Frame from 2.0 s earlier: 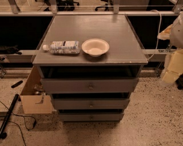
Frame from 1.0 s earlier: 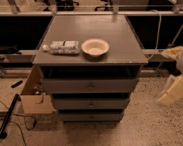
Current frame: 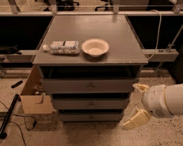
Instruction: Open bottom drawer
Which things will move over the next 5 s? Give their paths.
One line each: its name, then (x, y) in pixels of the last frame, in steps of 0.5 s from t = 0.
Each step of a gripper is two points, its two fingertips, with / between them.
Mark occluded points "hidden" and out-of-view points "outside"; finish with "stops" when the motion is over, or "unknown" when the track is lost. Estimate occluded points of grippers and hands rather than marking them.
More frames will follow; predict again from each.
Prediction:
robot gripper: (133, 85)/(122, 127) (134, 86)/(121, 129) (130, 96)/(117, 137) (125, 104)/(113, 142) (122, 101)/(111, 135) (121, 99)/(112, 130) (125, 99)/(116, 127) (128, 99)/(120, 125) (129, 99)/(122, 125) (124, 104)/(118, 129) (120, 112)/(115, 137)

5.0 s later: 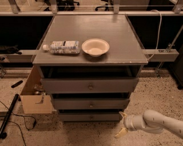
robot gripper: (120, 112)/(115, 137) (116, 114)/(111, 137) (112, 112)/(106, 134) (110, 111)/(103, 131) (110, 109)/(102, 128) (111, 109)/(103, 126) (110, 109)/(103, 124) (108, 110)/(105, 119) (108, 111)/(105, 118) (108, 111)/(106, 118) (108, 113)/(106, 120)

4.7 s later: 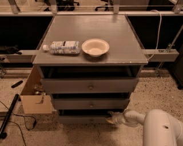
gray drawer with knob: (91, 117) (91, 118) (91, 118) (91, 118) (91, 118) (91, 119) (91, 119) stops
robot gripper: (108, 112)/(106, 119) (108, 113)/(106, 120) (108, 113)/(106, 120) (108, 114)/(106, 120) (109, 112)/(105, 125) (109, 111)/(103, 127) (109, 115)/(106, 125) (110, 119)/(108, 126) stops

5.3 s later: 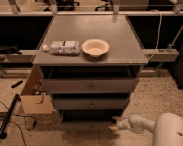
robot gripper: (112, 117)/(109, 127) (113, 116)/(108, 130) (112, 120)/(110, 129) (113, 123)/(111, 131) (114, 123)/(112, 131) (114, 124)/(112, 131) (114, 124)/(112, 131) (114, 124)/(112, 133) (115, 120)/(111, 137) (115, 117)/(109, 139) (111, 117)/(106, 136)

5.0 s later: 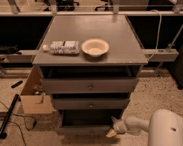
robot gripper: (111, 117)/(106, 136) (110, 122)/(107, 132) (111, 125)/(109, 133) (110, 128)/(108, 135) (109, 129)/(108, 135) (109, 129)/(108, 135) (108, 129)/(108, 135) (110, 126)/(108, 143) (110, 124)/(106, 144) (108, 122)/(103, 141) (107, 123)/(103, 137)

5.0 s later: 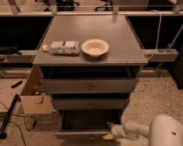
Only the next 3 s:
robot gripper: (107, 123)/(103, 137) (106, 125)/(103, 137) (106, 128)/(105, 137) stops

